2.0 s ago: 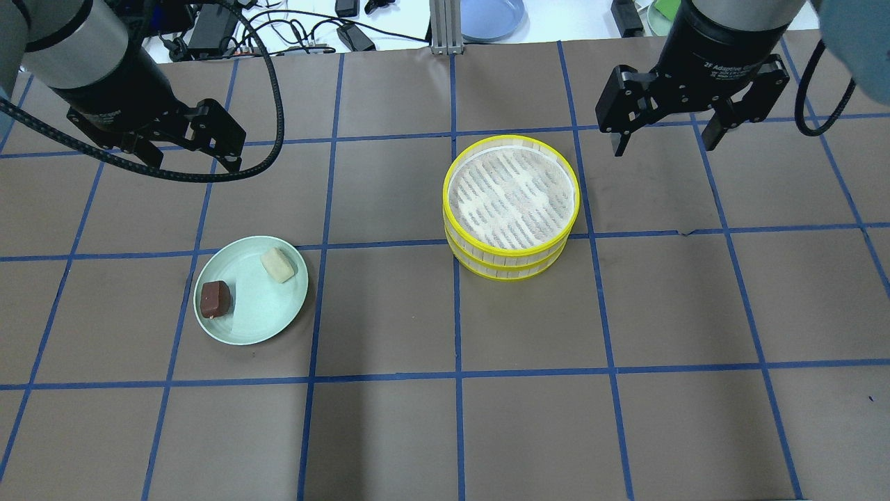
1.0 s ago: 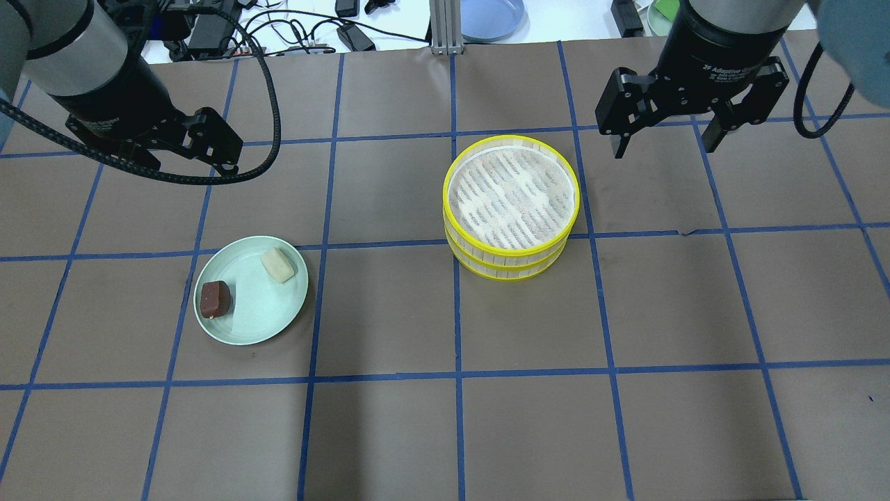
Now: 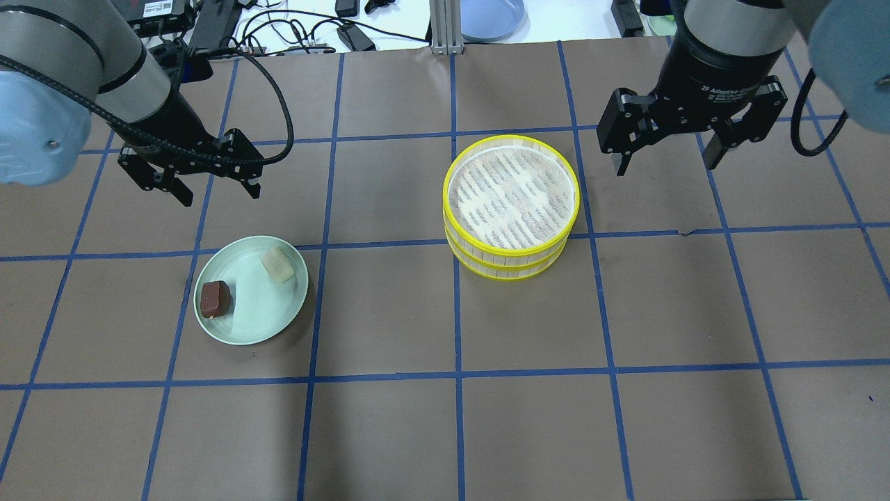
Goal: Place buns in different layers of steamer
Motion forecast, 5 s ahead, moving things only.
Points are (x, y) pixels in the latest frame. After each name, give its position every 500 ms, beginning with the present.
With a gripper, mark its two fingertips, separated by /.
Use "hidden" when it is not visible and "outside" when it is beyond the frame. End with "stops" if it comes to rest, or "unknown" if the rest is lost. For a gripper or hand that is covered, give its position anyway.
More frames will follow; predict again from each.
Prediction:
white bun: (278, 264) (278, 264) (278, 264) (278, 264) (278, 263) (273, 244) (275, 214) (317, 194) (390, 187) (463, 181) (498, 190)
yellow-rimmed steamer tier: (510, 200) (510, 200) (510, 200) (510, 200) (511, 200) (513, 200) (517, 198) (539, 184) (579, 187) (620, 191) (629, 194)
robot's left gripper: (194, 203)/(256, 195) (221, 228)/(277, 215) (237, 253)/(288, 239) (249, 266)/(296, 253) (259, 268)/(293, 259) (268, 252)/(276, 250) (267, 211)/(273, 209) (312, 190)/(315, 188) (389, 173)/(393, 171) (463, 173)/(466, 170) (496, 188)/(501, 184)
robot's right gripper: (620, 169)/(701, 165) (614, 175)/(693, 170) (570, 175)/(629, 171) (562, 185)/(602, 182) (573, 191)/(586, 190) (573, 193)/(585, 192) (577, 191)/(581, 191) (608, 178)/(613, 178) (692, 179)/(697, 179) (705, 182)/(710, 182) (701, 189)/(706, 189)

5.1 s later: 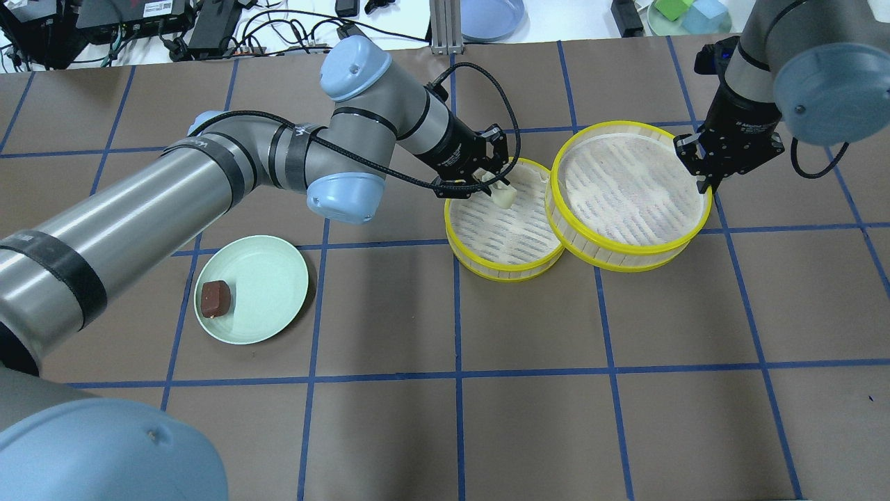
yellow-rimmed steamer tier: (629, 195) (629, 195) (607, 193) (582, 190) (538, 190) (517, 198) stops
robot's left gripper: (496, 190)/(503, 184) (477, 199)/(516, 163) (474, 197)/(515, 160) (403, 178)/(447, 147) (283, 192)/(336, 178) (205, 246)/(258, 240) (207, 292)/(258, 282) (204, 295)/(254, 286) (199, 296)/(248, 290) (204, 296)/(242, 293) (218, 288)/(224, 287)
robot's right gripper: (700, 189)/(705, 189) (700, 189)/(705, 189) (698, 190)/(702, 190) (672, 185)/(677, 185) (593, 187)/(598, 187) (573, 196)/(577, 196) (579, 199)/(584, 199) (579, 201)/(584, 201) (568, 190)/(593, 190) (562, 126)/(634, 128) (594, 137)/(678, 135)

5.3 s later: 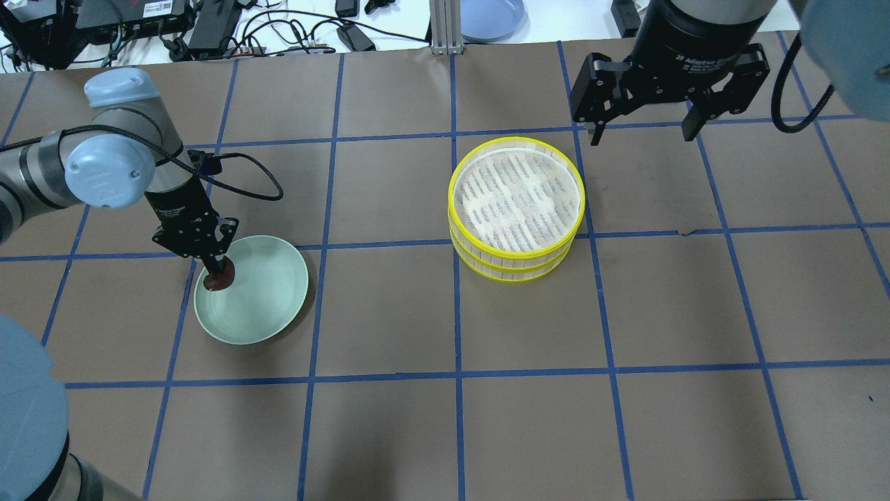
brown bun: (218, 274) (247, 222) (331, 178) (402, 172) (473, 167) (503, 173) (494, 179) stops
robot's left gripper: (216, 271)/(221, 271) (237, 219)/(241, 218) (322, 175)/(325, 173) (421, 154)/(424, 151) (486, 153)/(489, 150) (493, 172)/(512, 152) (461, 165)/(502, 125) (356, 150)/(406, 126) (226, 154)/(292, 148) (164, 159)/(241, 158) (170, 158)/(248, 156)

